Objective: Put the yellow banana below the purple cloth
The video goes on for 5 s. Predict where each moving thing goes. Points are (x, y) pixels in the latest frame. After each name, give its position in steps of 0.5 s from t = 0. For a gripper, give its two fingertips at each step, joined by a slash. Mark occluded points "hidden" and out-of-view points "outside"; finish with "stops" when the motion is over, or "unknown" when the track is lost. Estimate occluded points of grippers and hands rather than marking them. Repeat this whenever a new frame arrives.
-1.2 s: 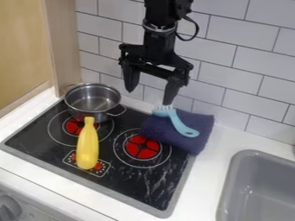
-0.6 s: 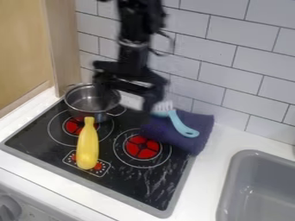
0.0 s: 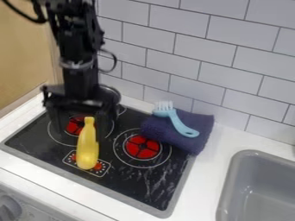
yellow toy banana: (88, 145) (87, 146) (84, 147) (80, 141) (94, 139) (137, 153) (158, 178) (159, 183) stops
black robot gripper: (59, 134)/(100, 142) (62, 156)/(103, 159) (63, 161)/(98, 162) (61, 155)/(93, 159) (74, 151)/(107, 157) (115, 163)/(150, 174) (138, 190)/(171, 201) (134, 193)/(172, 203) (131, 176)/(175, 189) (122, 136)/(167, 152) (85, 110)/(130, 121)

